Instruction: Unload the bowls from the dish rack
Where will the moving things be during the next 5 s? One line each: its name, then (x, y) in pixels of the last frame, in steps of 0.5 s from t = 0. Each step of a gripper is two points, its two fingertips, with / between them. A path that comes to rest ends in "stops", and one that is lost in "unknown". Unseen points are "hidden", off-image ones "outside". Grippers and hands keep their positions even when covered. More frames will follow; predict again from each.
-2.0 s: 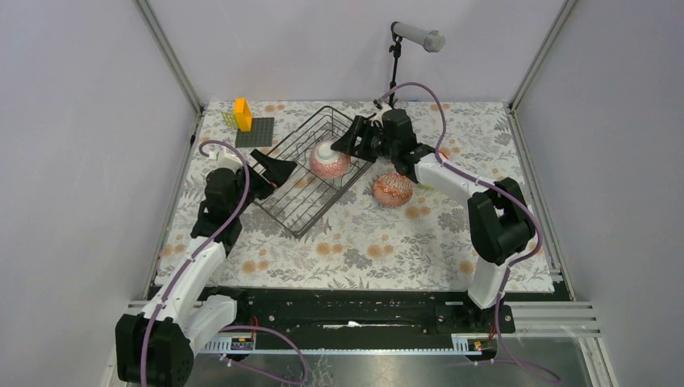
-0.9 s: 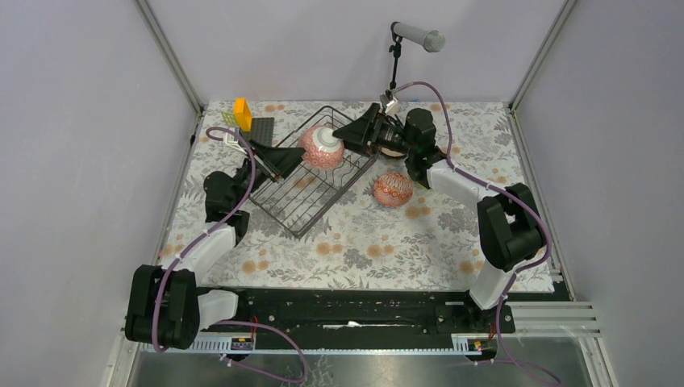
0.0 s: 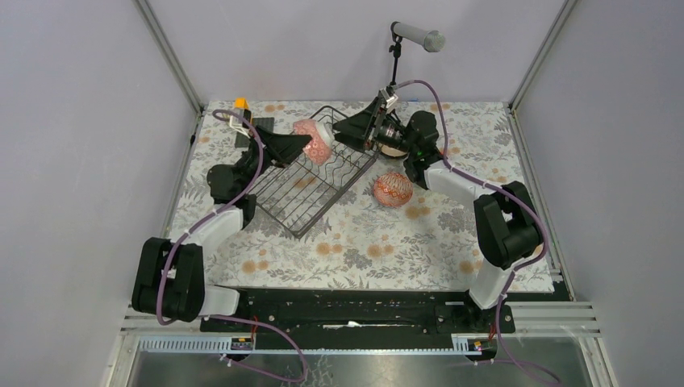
pink patterned bowl: (313, 141) (322, 148) (336, 172) (345, 200) (348, 216) (349, 217) (352, 214) (359, 203) (381, 185) (387, 184) (390, 186)
robot's left gripper: (311, 135)/(311, 135) (316, 144)/(316, 144) (348, 178)/(348, 178) (351, 220)/(351, 220) (349, 241)/(349, 241) (351, 242)/(351, 242) (351, 241)/(351, 245) (340, 198)/(357, 230) (323, 189)/(353, 205) (309, 187)/(339, 199) (313, 186)/(341, 196)
robot's right gripper: (333, 126)/(333, 136) (332, 134)/(338, 142) (355, 149)/(372, 150) (363, 170)/(374, 166) (347, 186)/(358, 178) (351, 201)/(362, 192) (358, 202)/(358, 202) (372, 187)/(372, 187) (405, 178)/(405, 178) (411, 180)/(411, 180) (405, 176)/(411, 179)

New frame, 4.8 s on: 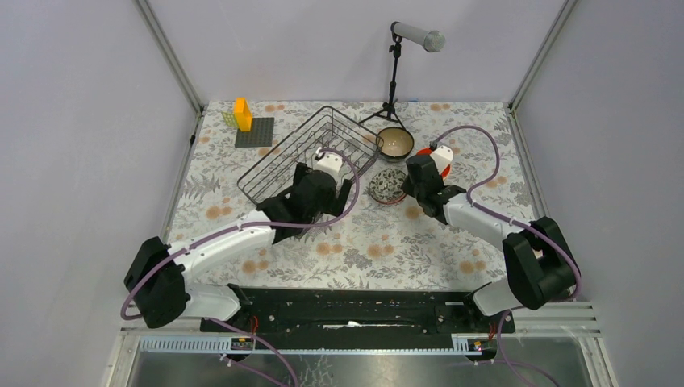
wire dish rack: (310, 170) (310, 170) (304, 170) (269, 173) (286, 160) (304, 146) stops
robot's left gripper: (310, 186)/(340, 197) (316, 187)/(338, 195) (327, 190)/(335, 193) (312, 182)/(313, 182) (322, 173)/(322, 173) (339, 162)/(339, 162) (338, 150)/(355, 162) (307, 157)/(334, 166) (249, 182)/(279, 178) (232, 187)/(262, 179) (232, 189)/(261, 183)
robot's right gripper: (406, 179)/(410, 181) (402, 172)/(418, 179) (406, 168)/(422, 174) (413, 169)/(429, 175) (434, 168)/(452, 176) (427, 179)/(455, 186) (420, 183)/(451, 187) (439, 185)/(467, 194) (453, 191)/(483, 199) (448, 198)/(477, 202) (448, 189)/(478, 193)

